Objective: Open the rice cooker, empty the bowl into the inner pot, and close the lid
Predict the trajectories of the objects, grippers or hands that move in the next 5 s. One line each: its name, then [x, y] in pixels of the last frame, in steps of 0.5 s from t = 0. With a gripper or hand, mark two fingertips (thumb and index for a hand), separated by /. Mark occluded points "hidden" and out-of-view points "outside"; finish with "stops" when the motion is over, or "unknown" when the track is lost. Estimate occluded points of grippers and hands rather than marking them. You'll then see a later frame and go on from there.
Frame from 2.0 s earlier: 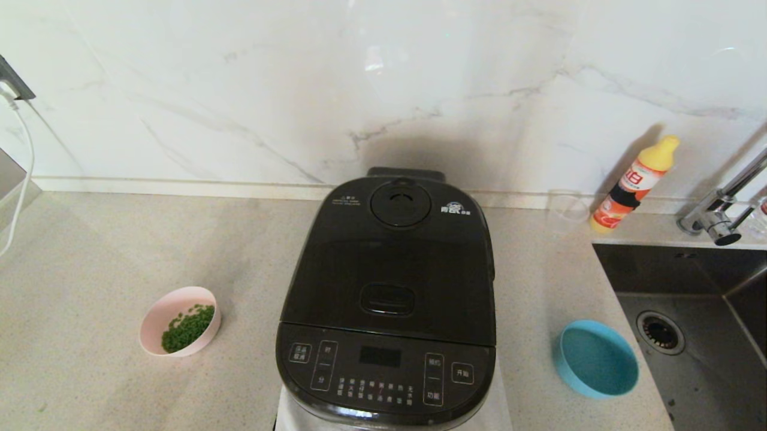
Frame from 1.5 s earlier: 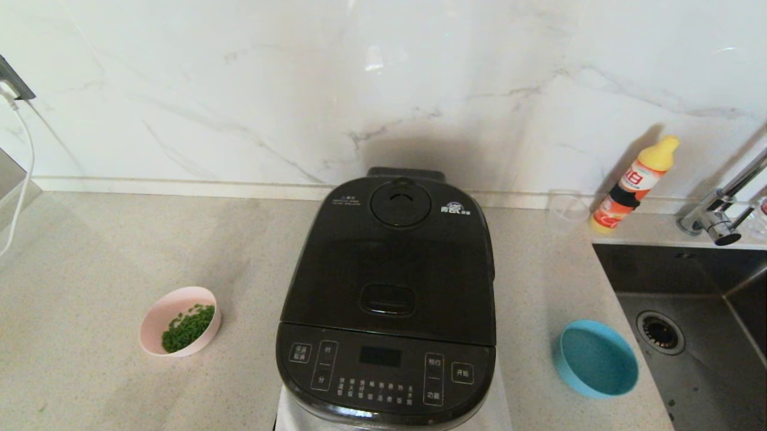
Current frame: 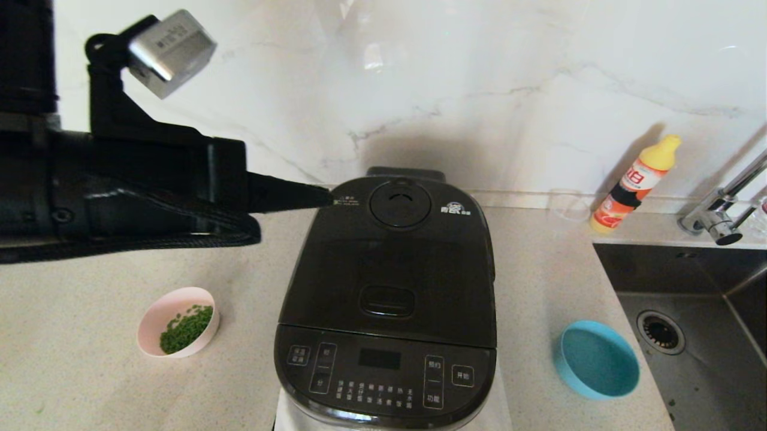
dark rice cooker lid: [391, 259] [391, 259] [391, 259] [391, 259] [391, 259] [395, 231] [400, 154] [401, 121] stops
white cloth: hidden hidden hidden hidden hidden hidden hidden [759, 341] [753, 337] [743, 335] [734, 343]
robot's left gripper: [327, 189]/[328, 189] [369, 271]/[370, 271] [372, 307]/[372, 307] [384, 292]/[385, 293] [388, 292]/[388, 292] [379, 200]/[380, 200] [304, 6]/[305, 5] [202, 46]/[202, 46] [210, 263]/[210, 263] [304, 227]/[305, 227] [358, 163]/[359, 163]

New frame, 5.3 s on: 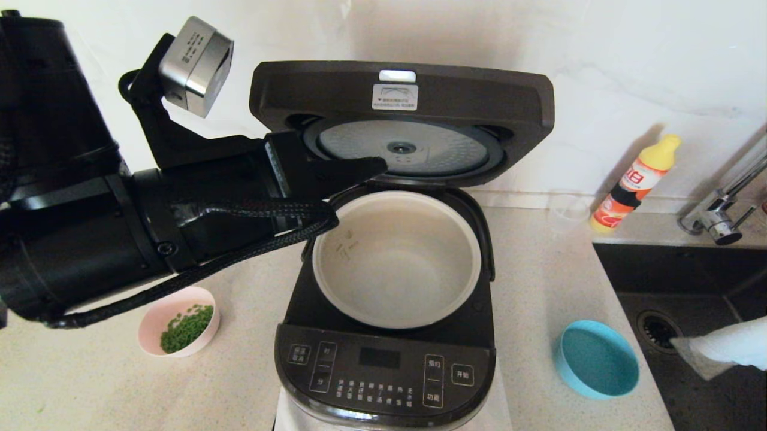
dark rice cooker lid: [401, 119] [401, 118] [402, 113] [404, 103] [405, 94] stops
white cloth: [729, 348] [753, 348] [728, 328] [692, 293] [698, 346] [702, 361] stops
human hand: outside outside outside [715, 262]/[733, 283] [669, 371]/[664, 367] [668, 402]/[658, 392] [673, 414]/[662, 395] outside outside outside outside
robot's left gripper: [378, 159]/[378, 159] [385, 137]/[385, 136] [391, 116]/[391, 116] [398, 98]/[399, 98] [404, 83]/[404, 82] [405, 80]/[406, 80] [370, 117]/[371, 117] [139, 170]/[140, 169] [38, 258]/[39, 257] [69, 300]/[70, 300] [94, 333]/[95, 333]

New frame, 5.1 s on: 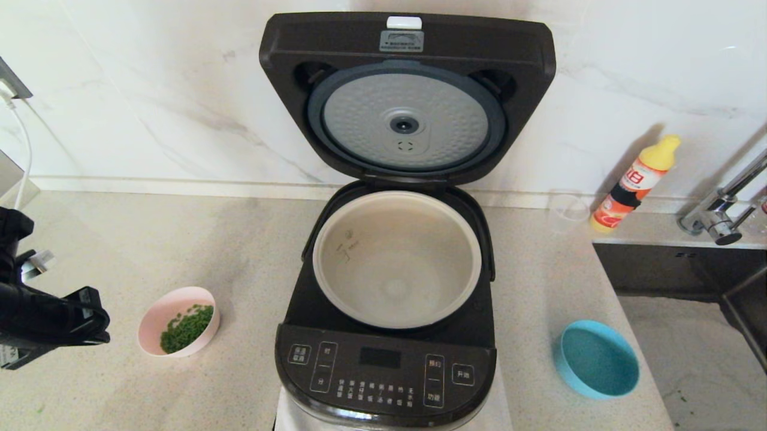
pink bowl: [180, 322] [180, 322] [180, 322] [180, 322] [175, 317] [171, 313] [165, 287] [170, 236] [198, 214] [238, 207] [287, 201]
small green pellets: [187, 329] [187, 329] [187, 329] [187, 329] [183, 325] [179, 321] [173, 296] [177, 245] [207, 225] [247, 219] [293, 213]
robot's left gripper: [96, 333]/[97, 332] [101, 328]/[112, 322] [94, 343]/[138, 321] [99, 350]/[154, 321] [115, 348]/[147, 330] [135, 337]/[137, 336] [134, 305]/[135, 304] [138, 247]/[139, 246] [166, 223]/[167, 222] [201, 210]/[202, 210] [252, 205]/[253, 204]

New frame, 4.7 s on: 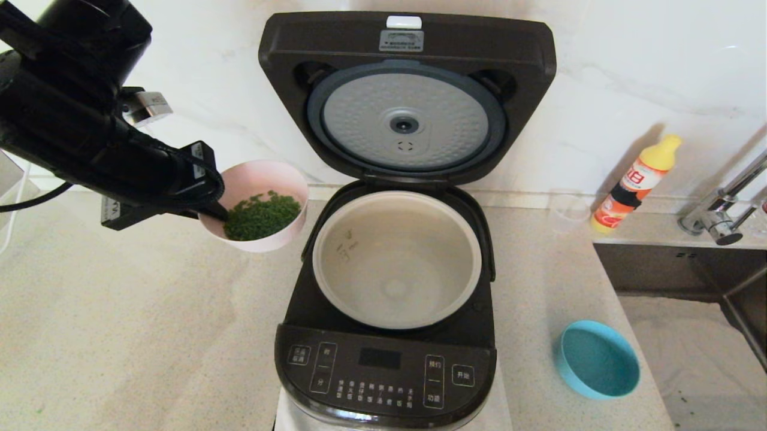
pink bowl: [253, 206] [303, 199] [340, 205] [353, 199] [362, 189] [372, 178] [369, 171] [376, 161] [386, 170] [384, 183] [381, 192]
small green pellets: [261, 218] [310, 211] [339, 218] [350, 211] [360, 202] [370, 192] [368, 186] [378, 175] [389, 182] [386, 193] [381, 202]
robot's left gripper: [219, 210]/[219, 210] [267, 204]/[268, 203] [300, 209]/[301, 208] [313, 200]/[314, 200] [320, 175]/[321, 175] [332, 172]/[333, 171] [327, 163]/[328, 163] [337, 139]/[338, 140] [348, 141]/[349, 141] [344, 158]/[345, 158] [339, 174]/[340, 174]

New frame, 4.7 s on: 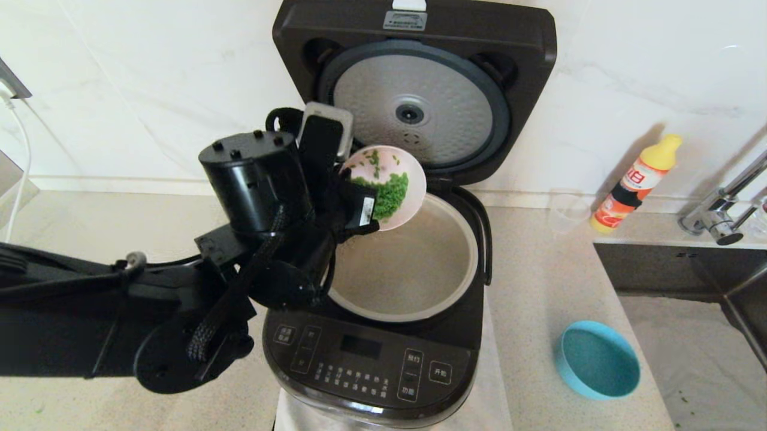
pink bowl: [381, 189] [380, 195] [381, 179] [381, 162] [381, 163] [369, 164] [363, 173] [366, 162] [381, 166] [383, 173] [378, 179]
small green pellets: [382, 196] [379, 206] [380, 193] [380, 179] [379, 182] [378, 248] [379, 270] [381, 270] [386, 268] stops
robot's left gripper: [339, 163]/[340, 163] [342, 171]/[342, 172] [344, 161]/[345, 161] [339, 129]/[340, 129] [349, 138]/[350, 138] [334, 132]/[335, 132] [341, 140]/[341, 141] [346, 121]/[346, 122] [364, 121]/[365, 121] [363, 133]/[364, 134] [351, 127]/[352, 128]

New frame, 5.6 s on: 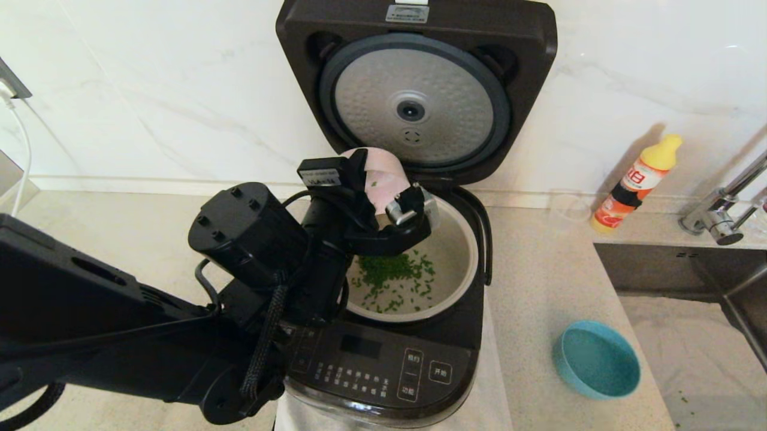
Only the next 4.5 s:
pink bowl: [373, 187] [370, 142] [377, 134] [387, 125] [396, 109] [374, 117] [300, 124] [232, 119] [165, 111] [112, 111]
robot's left gripper: [360, 146]/[360, 147] [358, 117]/[358, 118] [364, 73]/[365, 74] [370, 125]/[370, 126] [373, 65]/[374, 66] [364, 73]/[364, 74] [278, 86]/[279, 87] [178, 84]/[179, 85] [92, 56]/[94, 57] [35, 68]/[37, 69]

